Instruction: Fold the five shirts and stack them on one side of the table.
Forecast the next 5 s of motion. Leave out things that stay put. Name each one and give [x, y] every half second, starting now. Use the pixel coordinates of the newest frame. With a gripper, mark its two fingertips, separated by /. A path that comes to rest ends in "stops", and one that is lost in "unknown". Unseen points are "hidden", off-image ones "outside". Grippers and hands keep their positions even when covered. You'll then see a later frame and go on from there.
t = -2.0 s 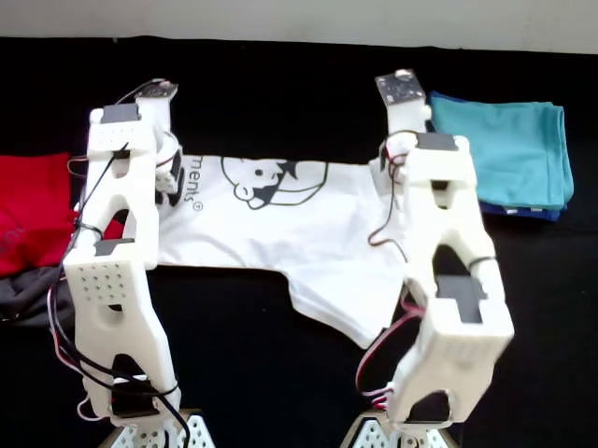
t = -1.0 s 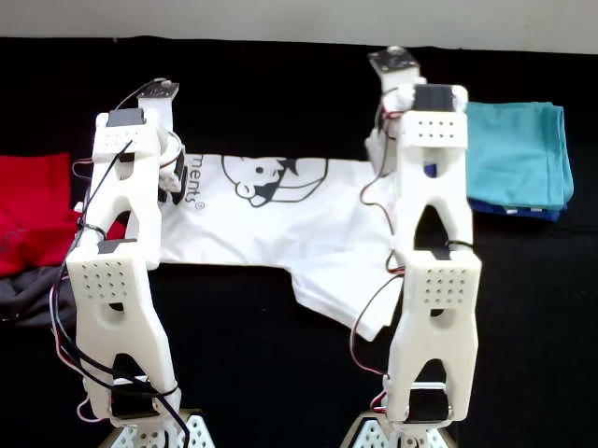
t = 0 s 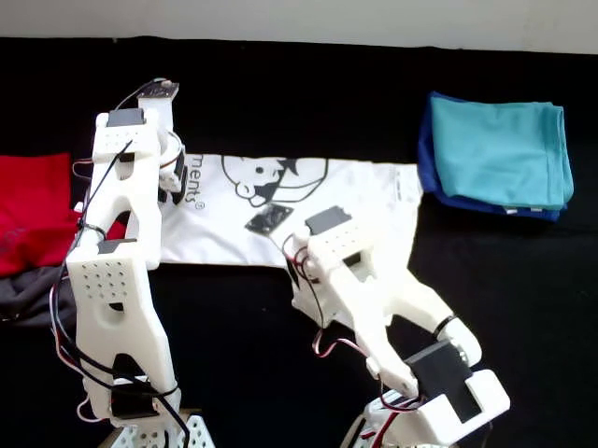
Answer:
white printed t-shirt: [287, 223] [284, 216] [282, 208] [279, 202] stops
right gripper: [298, 288]/[329, 277] [325, 265]/[347, 257] [351, 241]/[366, 236] [373, 214]/[381, 211] [376, 177]/[386, 175] [369, 172]/[389, 170] [336, 204]/[351, 201] [329, 191]/[340, 189] [288, 196]/[299, 193] [267, 215]/[278, 211] [255, 203]/[265, 199]

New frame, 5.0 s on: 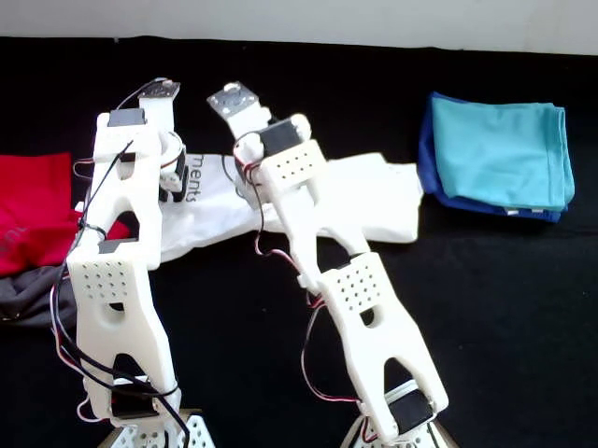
left gripper: [178, 202]/[163, 202] [177, 203]/[163, 202] [177, 203]/[163, 202] [177, 203]/[163, 202] [177, 203]/[163, 202] [170, 203]/[157, 201] [149, 201]/[130, 201] [168, 205]/[133, 213] [180, 203]/[141, 223] [190, 205]/[153, 222] [228, 197]/[203, 207]
right gripper: [255, 203]/[265, 199] [251, 225]/[262, 221] [252, 232]/[262, 228] [281, 213]/[292, 209] [316, 189]/[328, 186] [323, 186]/[334, 183] [354, 167]/[366, 165] [373, 192]/[384, 190] [384, 226]/[396, 225] [389, 237]/[400, 235] [404, 277]/[415, 277]

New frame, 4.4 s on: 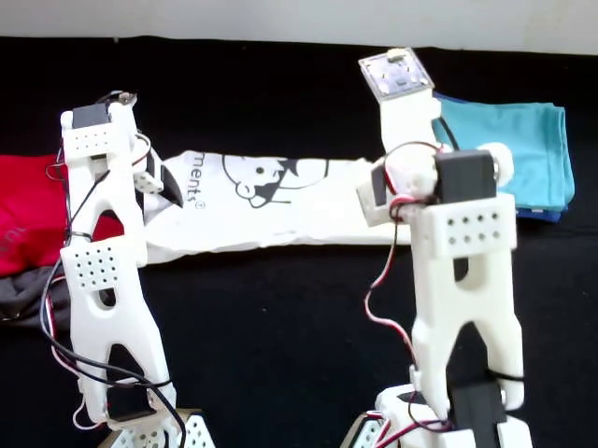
white printed t-shirt: [279, 203] [284, 203] [288, 203] [297, 203] [308, 206] stops
left gripper: [182, 207]/[143, 225] [221, 199]/[193, 210] [259, 190]/[242, 194] [314, 189]/[306, 188] [347, 198]/[336, 195] [348, 184]/[319, 180] [338, 234]/[323, 230] [321, 213]/[307, 208] [263, 194]/[249, 190] [158, 223]/[144, 223] [157, 261]/[144, 261]
right gripper: [386, 229]/[397, 227] [401, 269]/[412, 268] [415, 310]/[426, 310] [427, 343]/[438, 343] [427, 343]/[438, 343] [427, 343]/[438, 343] [427, 343]/[438, 343] [427, 343]/[438, 343] [427, 331]/[438, 332] [414, 298]/[427, 299] [359, 274]/[377, 274]

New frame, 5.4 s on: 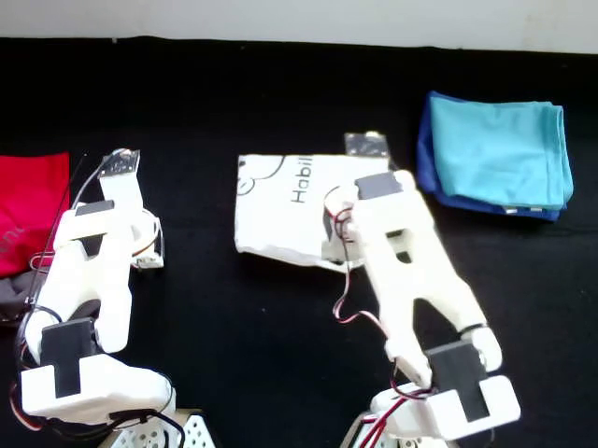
white printed t-shirt: [308, 210] [308, 210] [310, 203] [315, 197] [316, 195] [315, 195] [315, 195] [315, 195] [336, 186] [388, 159] [432, 163]
right gripper: [343, 259]/[366, 259] [341, 259]/[351, 259] [362, 241]/[371, 241] [387, 219]/[396, 219] [385, 203]/[401, 203] [365, 194]/[391, 195] [352, 187]/[382, 190] [350, 191]/[363, 192] [381, 173]/[390, 174] [430, 137]/[438, 139] [475, 143]/[483, 146]

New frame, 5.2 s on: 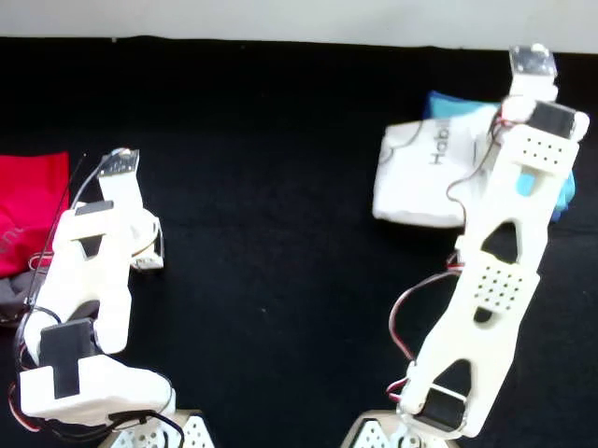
white printed t-shirt: [448, 168] [464, 160] [480, 152] [496, 144] [503, 146] [505, 150] stops
right gripper: [492, 149]/[500, 152] [505, 148]/[512, 151] [517, 146]/[524, 149] [529, 145]/[536, 147] [540, 147]/[549, 151] [542, 150]/[560, 156] [533, 178]/[551, 184] [545, 154]/[562, 161] [546, 139]/[562, 145] [526, 152]/[542, 158] [470, 225]/[484, 228]

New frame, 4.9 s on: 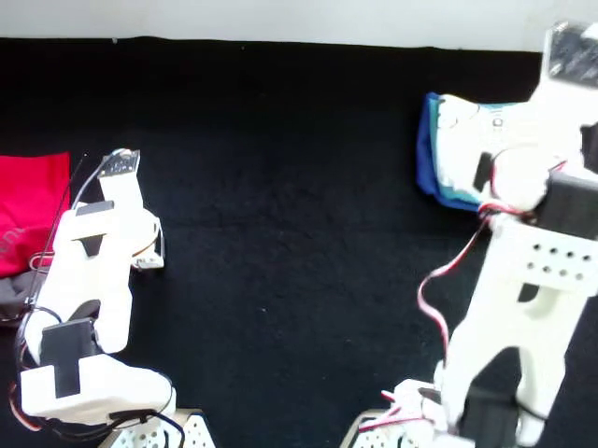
red t-shirt: [45, 218] [45, 218] [45, 218] [45, 218] [46, 218] [42, 218] [84, 220] [125, 222] [143, 242] [144, 275] [145, 286]
left gripper: [158, 260]/[145, 260] [158, 260]/[145, 260] [142, 253]/[129, 255] [112, 241]/[75, 250] [121, 229]/[78, 240] [95, 220]/[87, 223] [132, 200]/[123, 203] [169, 181]/[160, 183] [152, 207]/[143, 208] [101, 265]/[90, 264] [84, 285]/[72, 283]
right gripper: [485, 206]/[500, 210] [410, 301]/[422, 301] [404, 324]/[416, 323] [403, 329]/[415, 328] [403, 328]/[415, 327] [403, 328]/[415, 327] [403, 328]/[415, 327] [403, 328]/[415, 327] [382, 309]/[395, 307] [347, 278]/[361, 273] [285, 230]/[306, 220]

